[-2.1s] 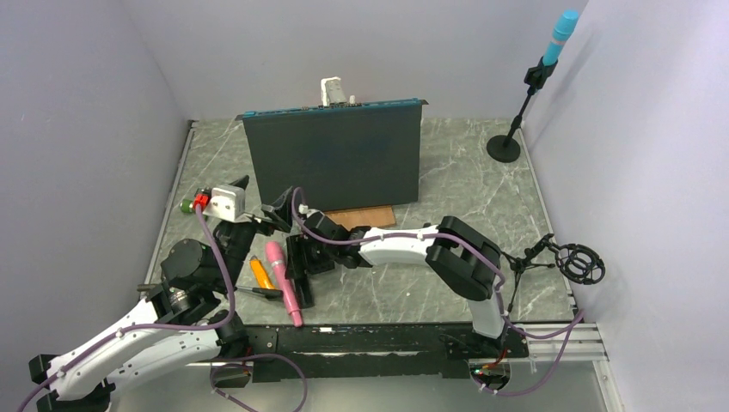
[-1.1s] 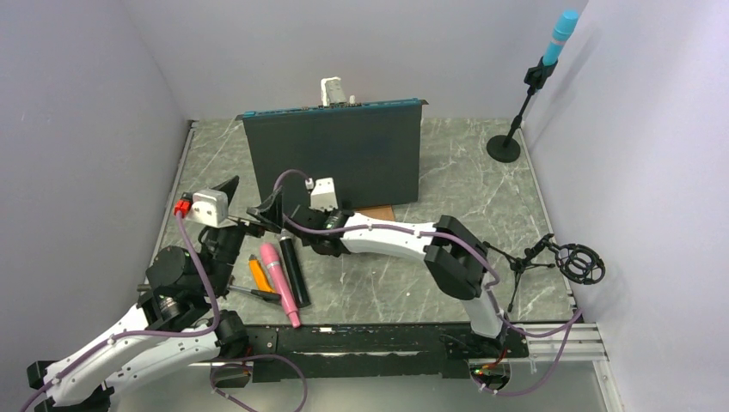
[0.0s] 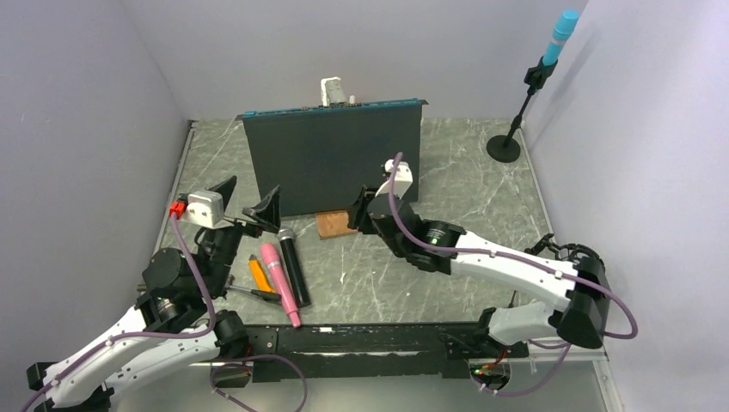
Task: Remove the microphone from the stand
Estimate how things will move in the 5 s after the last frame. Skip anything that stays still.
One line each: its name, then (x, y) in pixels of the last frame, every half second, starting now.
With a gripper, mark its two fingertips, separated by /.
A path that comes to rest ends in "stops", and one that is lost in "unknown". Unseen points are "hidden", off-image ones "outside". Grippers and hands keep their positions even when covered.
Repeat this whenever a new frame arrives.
short black round-base stand: (393, 234) (390, 237) (397, 237) (407, 235) (411, 235) (418, 234) (451, 221) (488, 218) (500, 216) stops
black tripod stand with shock mount: (549, 266) (549, 266) (549, 266) (549, 266) (549, 266) (549, 266) (549, 266) (560, 273) (572, 276) stops
robot's left gripper: (237, 175)/(279, 184) (271, 177)/(311, 193) (320, 186)/(351, 210) (362, 223)/(384, 240) (387, 232)/(402, 235) (381, 219)/(399, 226) (340, 185)/(365, 206) (337, 189)/(361, 211) (336, 190)/(361, 211) (331, 164)/(358, 188) (326, 179)/(354, 202)
robot's right gripper: (349, 208)/(362, 208) (353, 218)/(363, 218) (374, 213)/(380, 215) (399, 204)/(405, 208) (415, 207)/(421, 211) (420, 205)/(428, 209) (454, 183)/(464, 189) (508, 179)/(516, 188) (522, 178)/(530, 187) (529, 176)/(557, 200) (526, 132)/(559, 151)

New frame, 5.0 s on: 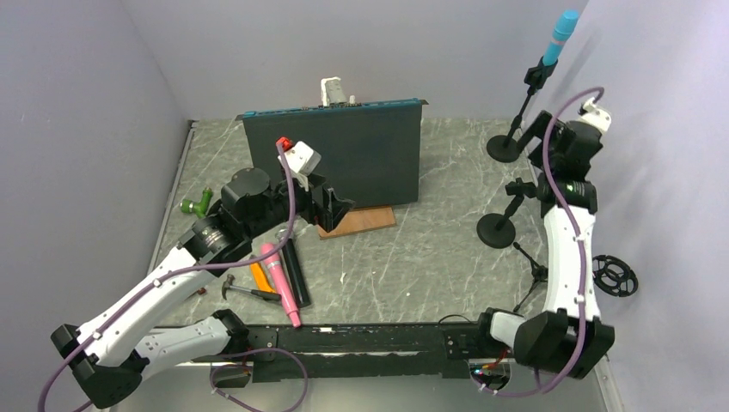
blue microphone: (557, 44) (557, 44) (557, 44) (557, 44) (557, 44) (563, 44) (533, 37) (514, 46) (498, 77) (474, 116) (419, 145)
black round-base stand with ring clip: (519, 116) (519, 116) (519, 116) (519, 116) (519, 116) (521, 112) (513, 109) (484, 122) (464, 154) (443, 190) (407, 214)
robot's right gripper: (526, 137)/(559, 157) (521, 106)/(552, 123) (502, 94)/(532, 112) (491, 113)/(517, 125) (504, 106)/(528, 118) (519, 108)/(536, 115) (514, 106)/(516, 107) (484, 118)/(486, 119) (464, 150)/(466, 151) (445, 187)/(448, 188) (401, 208)/(404, 207)

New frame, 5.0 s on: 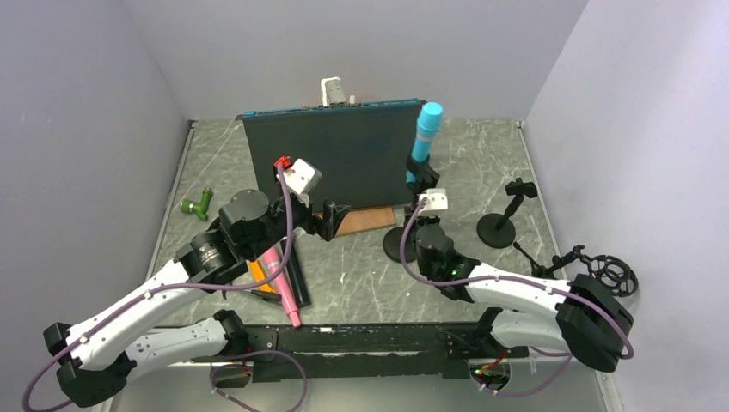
blue microphone: (423, 143) (381, 163) (379, 164) (377, 165) (376, 163) (377, 164) (381, 165) (382, 164) (386, 163) (394, 165) (395, 164)
black round-base stand with ring clip: (410, 213) (380, 229) (379, 229) (379, 230) (379, 230) (379, 230) (380, 231) (378, 235) (374, 238) stops
robot's left gripper: (318, 181)/(349, 206) (317, 181)/(349, 205) (317, 181)/(349, 205) (317, 181)/(349, 205) (317, 181)/(349, 205) (318, 181)/(350, 205) (318, 182)/(350, 205) (326, 184)/(355, 211) (341, 189)/(365, 219) (356, 188)/(379, 212) (362, 183)/(386, 205)
robot's right gripper: (406, 207)/(409, 207) (373, 222)/(376, 221) (369, 245)/(397, 235) (382, 230)/(415, 216) (387, 169)/(419, 151) (361, 175)/(367, 146) (362, 171)/(362, 155) (354, 164)/(367, 151) (375, 146)/(394, 146) (381, 145)/(401, 146) (381, 145)/(400, 146)

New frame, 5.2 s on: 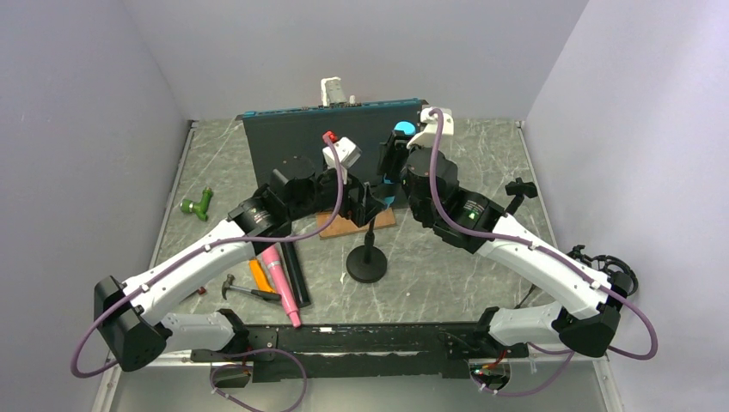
blue microphone: (395, 164) (392, 166) (420, 126) (506, 134) (549, 158) (571, 162) (563, 165) (557, 166) (546, 167) (504, 166) (401, 186)
black round-base stand with ring clip: (369, 237) (368, 234) (373, 234) (381, 233) (435, 235) (471, 250) (468, 257) stops
robot's left gripper: (362, 183)/(386, 204) (367, 189)/(376, 198) (370, 198)/(382, 211) (386, 193)/(398, 210) (453, 187)/(464, 205) (488, 212)/(498, 232) (469, 231)/(477, 251) (465, 241)/(474, 259) (444, 246)/(459, 275) (400, 192)/(417, 228) (260, 169)/(298, 187)
robot's right gripper: (381, 145)/(400, 147) (379, 149)/(398, 151) (409, 99)/(432, 101) (498, 103)/(522, 111) (538, 128)/(560, 138) (566, 131)/(587, 142) (557, 134)/(579, 144) (552, 135)/(573, 146) (544, 138)/(565, 148) (515, 135)/(536, 142) (367, 154)/(386, 151)

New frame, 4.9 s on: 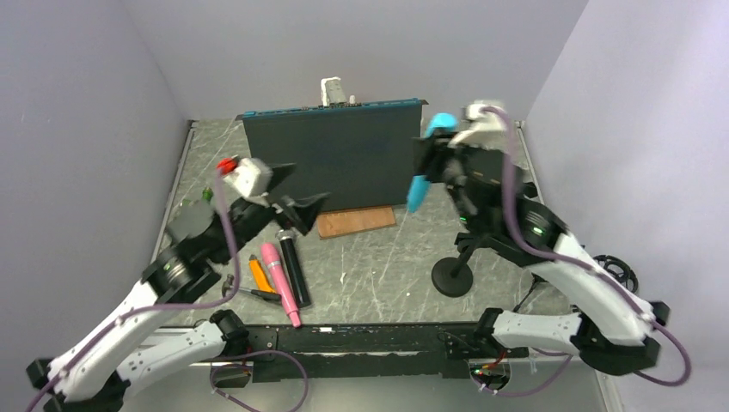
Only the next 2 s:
blue microphone: (431, 162) (345, 232) (322, 259) (309, 266) (304, 266)
robot's left gripper: (298, 165)/(330, 192) (236, 174)/(279, 183) (243, 171)/(286, 182) stops
robot's right gripper: (414, 138)/(434, 138) (320, 221)/(334, 218) (300, 250)/(314, 247) (294, 244)/(319, 239) (323, 207)/(359, 198)

